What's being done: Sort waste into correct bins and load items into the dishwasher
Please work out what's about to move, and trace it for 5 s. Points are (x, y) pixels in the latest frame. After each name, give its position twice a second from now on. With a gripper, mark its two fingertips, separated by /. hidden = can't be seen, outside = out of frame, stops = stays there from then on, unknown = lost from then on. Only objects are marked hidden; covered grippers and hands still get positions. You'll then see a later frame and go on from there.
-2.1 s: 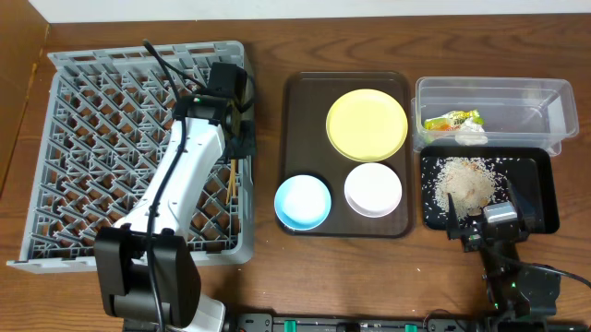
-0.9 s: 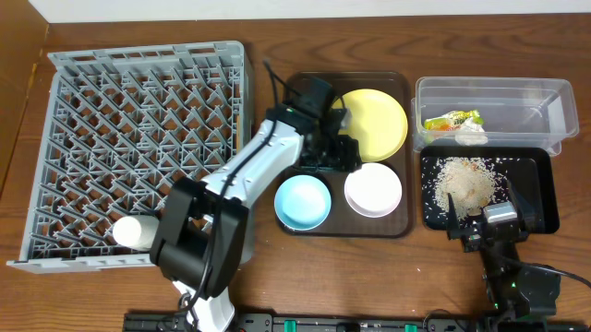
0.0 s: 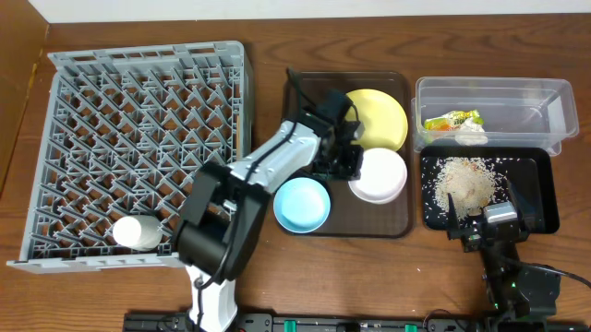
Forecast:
white bowl: (378, 175) (305, 138) (180, 101) (187, 101) (204, 110) hidden (223, 121) stops
light blue bowl: (302, 205) (302, 205) (302, 205) (302, 205) (302, 205) (302, 205) (302, 205) (313, 207) (340, 207) (337, 198) (287, 168)
left gripper: (353, 164)/(358, 171) (282, 133)/(287, 142) (163, 110)/(166, 120) (166, 102)/(174, 110) (179, 106)/(186, 113) (221, 121)/(232, 132) (275, 177)/(287, 189) (294, 192)/(303, 200) (319, 193)/(327, 201) (311, 192)/(319, 198) (261, 171)/(268, 176)

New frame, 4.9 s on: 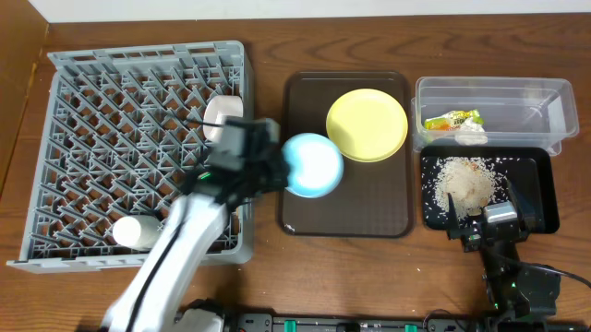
light blue bowl: (311, 165) (207, 177) (174, 176) (179, 169) (186, 165) (195, 164) (194, 164) (196, 164) (192, 167) (190, 168) hidden
left gripper: (283, 168)/(289, 173) (187, 182)/(197, 187) (153, 186)/(161, 192) (158, 173)/(165, 181) (166, 167)/(173, 175) (175, 164)/(181, 171) (173, 162)/(180, 169) (176, 163)/(182, 170) (173, 163)/(180, 170) (178, 161)/(186, 171) (212, 143)/(227, 166)

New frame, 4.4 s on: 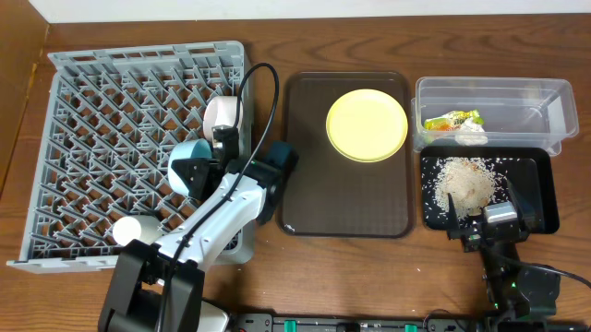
light blue bowl: (190, 168) hidden hidden hidden (220, 184) stops
yellow plate: (367, 125) (367, 125) (367, 125) (367, 125) (367, 125) (369, 124) (371, 124) (371, 127) (378, 117) (381, 128) (278, 110)
left gripper: (172, 164)/(178, 172) (205, 147)/(219, 167) (238, 130)/(259, 162) (272, 113)/(300, 157) (320, 127)/(335, 148) (335, 132)/(344, 142) (334, 130)/(343, 139) (338, 129)/(346, 138) (343, 131)/(351, 141) (339, 136)/(346, 144) (241, 129)/(249, 137)

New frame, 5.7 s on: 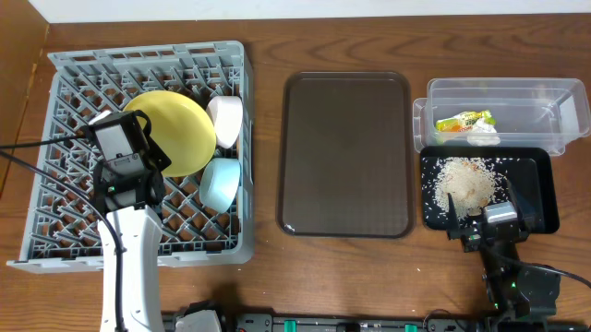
yellow plate: (169, 133) (169, 144) (166, 147) (164, 147) (161, 138) (133, 135) (148, 131) (165, 133) stops
left gripper: (151, 152)/(163, 162) (145, 154)/(156, 162) (136, 163)/(146, 171) (139, 168)/(146, 175) (129, 161)/(136, 168) (108, 162)/(117, 171) (126, 149)/(136, 155) (151, 144)/(166, 149) (164, 133)/(212, 138) (213, 148)/(283, 171) (211, 130)/(285, 143)

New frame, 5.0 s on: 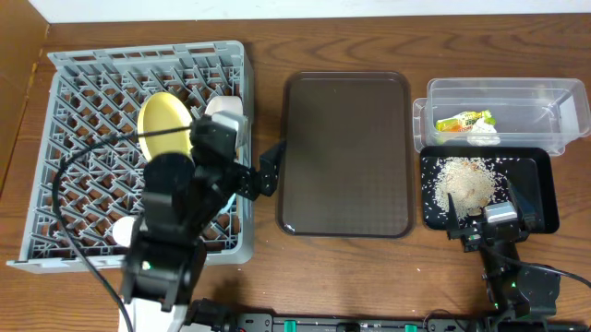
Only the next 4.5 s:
left gripper: (211, 129)/(284, 141) (225, 165)/(277, 181) (215, 179)/(262, 189) (213, 182)/(260, 190) stops

